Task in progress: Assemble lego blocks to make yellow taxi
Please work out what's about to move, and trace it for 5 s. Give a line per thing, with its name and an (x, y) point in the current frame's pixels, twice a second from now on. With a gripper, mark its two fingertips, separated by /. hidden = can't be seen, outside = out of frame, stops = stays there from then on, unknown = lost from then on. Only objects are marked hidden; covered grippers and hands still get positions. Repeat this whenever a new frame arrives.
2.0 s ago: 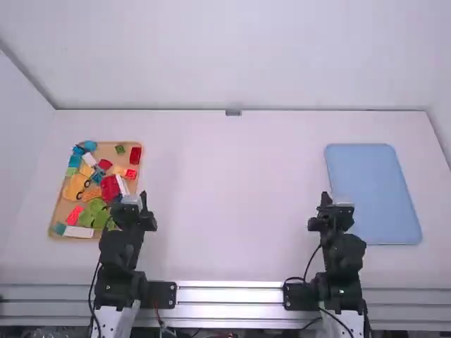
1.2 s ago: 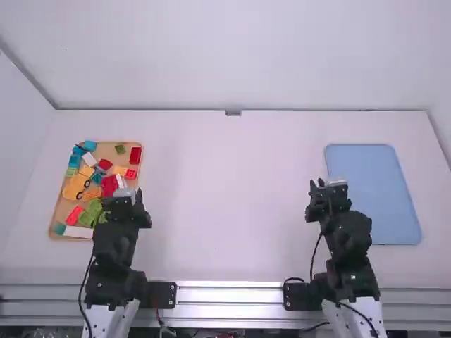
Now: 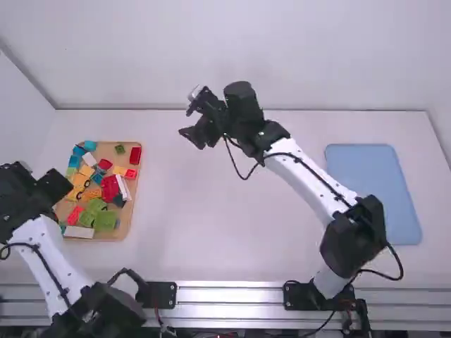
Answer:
yellow wheeled car base: (75, 187) (75, 187) (75, 187) (75, 187) (75, 187) (75, 187) (76, 186) (76, 186) (73, 181) (76, 159) (151, 144)
robot's left gripper: (37, 197)/(62, 177) (20, 203)/(49, 183) (30, 186)/(60, 180) (53, 174)/(79, 182) (54, 193)/(79, 200) (56, 192)/(80, 199) (58, 190)/(79, 197) (65, 191)/(83, 197) (68, 193)/(80, 196) (47, 161)/(65, 165) (145, 140)/(156, 152)
robot's right gripper: (181, 132)/(196, 110) (154, 145)/(167, 121) (160, 137)/(178, 115) (164, 135)/(183, 114) (164, 144)/(178, 120) (153, 155)/(164, 127) (160, 156)/(176, 126) (175, 153)/(190, 125) (174, 153)/(189, 126) (184, 149)/(200, 124) (206, 155)/(222, 129)

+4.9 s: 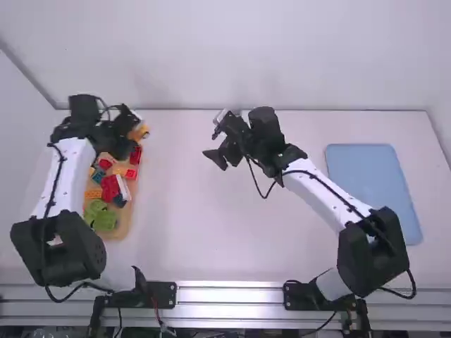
yellow wheeled car base: (136, 134) (209, 184) (230, 208) stops
robot's left gripper: (127, 137)/(139, 147) (198, 178)/(203, 192) (222, 203)/(222, 217) (219, 189)/(222, 215) (149, 144)/(174, 162) (75, 164)/(110, 153) (77, 164)/(107, 149) (77, 153)/(105, 139) (68, 176)/(86, 156) (80, 177)/(91, 162) (84, 180)/(93, 168)
robot's right gripper: (204, 154)/(220, 128) (236, 159)/(254, 129) (242, 166)/(260, 137) (237, 167)/(253, 136) (209, 162)/(220, 132) (186, 161)/(191, 130) (184, 161)/(188, 129) (181, 151)/(188, 120) (175, 153)/(183, 121) stops

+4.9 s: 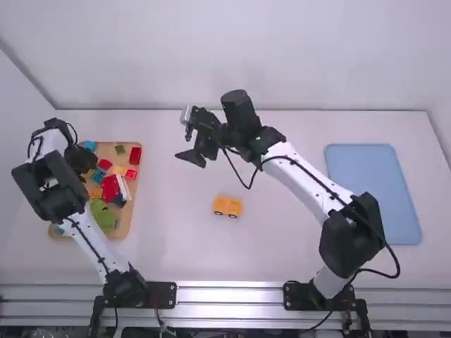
small yellow brick: (87, 172) (87, 172) (87, 172) (87, 173) (87, 163) (101, 126) (163, 137) (214, 146) (214, 143) (214, 142) (219, 136)
robot's left gripper: (85, 181)/(94, 169) (83, 180)/(91, 170) (85, 179)/(90, 172) (85, 180)/(91, 173) (84, 179)/(88, 174) (121, 129)/(129, 128) (188, 148)/(192, 155) (215, 149)/(216, 157) (214, 144)/(216, 151) (214, 143)/(216, 151) (211, 130)/(218, 156)
robot's right gripper: (177, 155)/(184, 124) (177, 155)/(184, 124) (177, 157)/(185, 126) (178, 158)/(186, 128) (182, 155)/(190, 126) (191, 152)/(197, 123) (219, 164)/(218, 138) (219, 157)/(212, 122) (215, 151)/(212, 129) (209, 147)/(209, 134) (210, 136)/(212, 129)

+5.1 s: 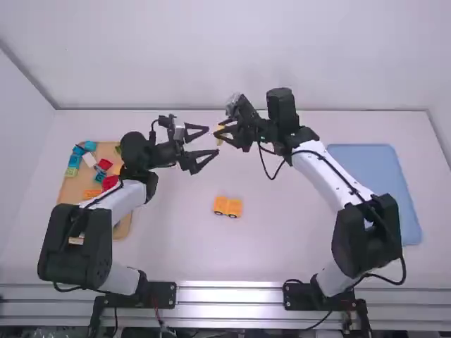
small yellow brick: (220, 134) (234, 161) (249, 187) (263, 213) (262, 212) (261, 212) (261, 212) (261, 211) (261, 210) (254, 207) (244, 206)
robot's left gripper: (208, 128)/(217, 150) (205, 136)/(218, 156) (204, 137)/(217, 158) (203, 139)/(216, 159) (203, 143)/(216, 163) (207, 163)/(214, 190) (215, 173)/(217, 200) (218, 174)/(218, 200) (219, 178)/(219, 201) (228, 192)/(226, 216) (227, 199)/(226, 218)
robot's right gripper: (216, 133)/(220, 127) (252, 179)/(257, 173) (253, 206)/(255, 199) (255, 213)/(257, 207) (251, 217)/(261, 193) (245, 194)/(257, 169) (251, 210)/(261, 186) (256, 221)/(261, 205) (257, 213)/(259, 207) (252, 207)/(254, 200) (242, 212)/(243, 205)

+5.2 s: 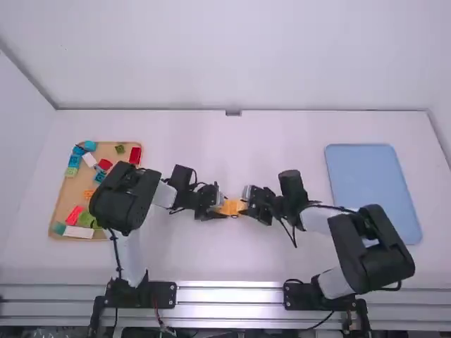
small yellow brick: (241, 206) (238, 205) (235, 203) (232, 201) stops
robot's right gripper: (239, 210)/(240, 202) (236, 207)/(237, 200) (236, 203)/(236, 196) (232, 205)/(232, 198) (232, 206)/(232, 198) (233, 205)/(234, 194) (234, 206)/(235, 195) (233, 204)/(234, 192) (232, 199)/(232, 196) (232, 203)/(232, 200) (232, 205)/(232, 199)

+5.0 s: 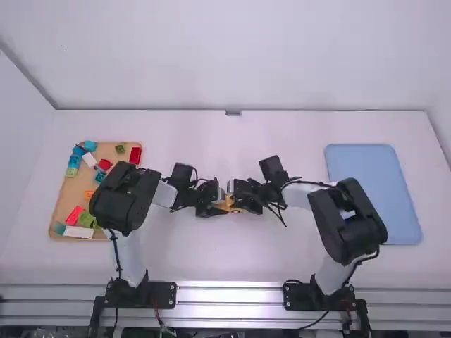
robot's right gripper: (232, 205)/(232, 199) (237, 204)/(238, 189) (231, 204)/(233, 189) (228, 204)/(232, 190) (229, 201)/(232, 191) (230, 204)/(232, 196) (232, 202)/(233, 195) (239, 202)/(239, 195) (238, 202)/(239, 195) (236, 204)/(236, 194) (234, 201)/(235, 186)

